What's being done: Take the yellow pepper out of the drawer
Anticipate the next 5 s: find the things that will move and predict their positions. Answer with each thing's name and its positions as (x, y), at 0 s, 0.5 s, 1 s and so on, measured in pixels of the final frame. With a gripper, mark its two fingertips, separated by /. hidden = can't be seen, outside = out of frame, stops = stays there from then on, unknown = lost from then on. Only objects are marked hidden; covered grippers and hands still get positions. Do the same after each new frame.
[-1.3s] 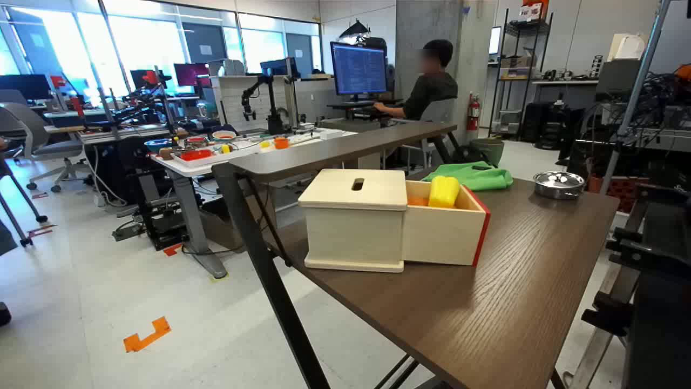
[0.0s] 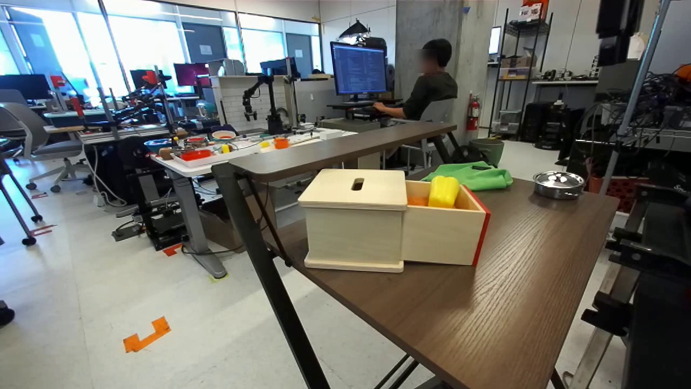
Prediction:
yellow pepper: (444, 193) (444, 193) (444, 193) (444, 193) (444, 194) (444, 194) (442, 192) (442, 191) (443, 190) (452, 176) (479, 150)
gripper: (619, 62)/(609, 65) (564, 112)/(543, 122) (519, 142)/(497, 152) (486, 158)/(463, 168) (469, 170)/(447, 181) (457, 182)/(439, 192) (442, 179)/(433, 182) (442, 177)/(434, 180) (442, 176)/(434, 179) (450, 161)/(442, 162) (483, 137)/(475, 137)

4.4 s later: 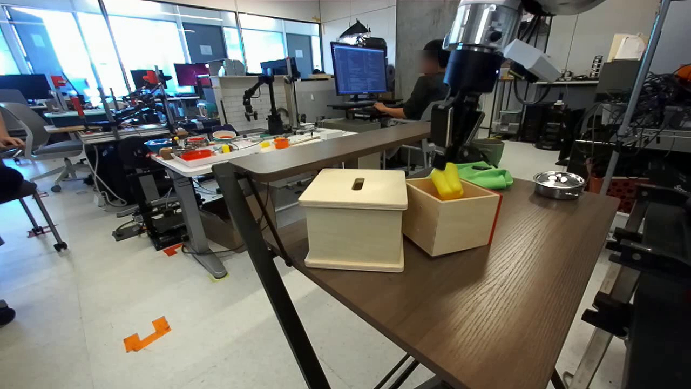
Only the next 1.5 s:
yellow pepper: (447, 182) (474, 155) (507, 168) (528, 200)
gripper: (447, 166)/(439, 168) (475, 138)/(466, 139) (511, 153)/(503, 154) (524, 192)/(515, 193)

